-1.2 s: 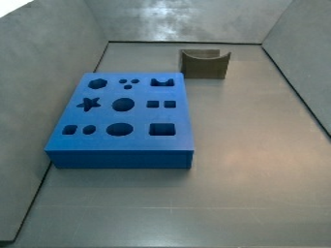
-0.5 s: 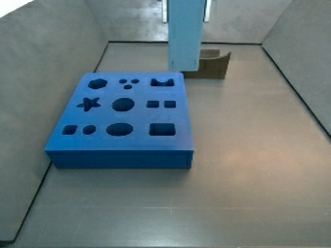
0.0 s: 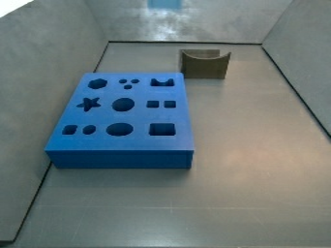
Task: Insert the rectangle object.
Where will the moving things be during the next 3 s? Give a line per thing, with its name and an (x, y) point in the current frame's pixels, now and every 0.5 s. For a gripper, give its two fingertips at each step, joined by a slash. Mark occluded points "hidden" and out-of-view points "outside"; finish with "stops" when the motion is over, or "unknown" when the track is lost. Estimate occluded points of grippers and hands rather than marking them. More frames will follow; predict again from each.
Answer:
light blue rectangular peg: (164, 3) (159, 5) (163, 27) (165, 69) (161, 94) (159, 113) (158, 129)
gripper: outside outside (183, 21)/(153, 19) (182, 71)/(155, 70) (174, 98)/(150, 97) (180, 106)/(156, 105) (171, 133)/(148, 133)

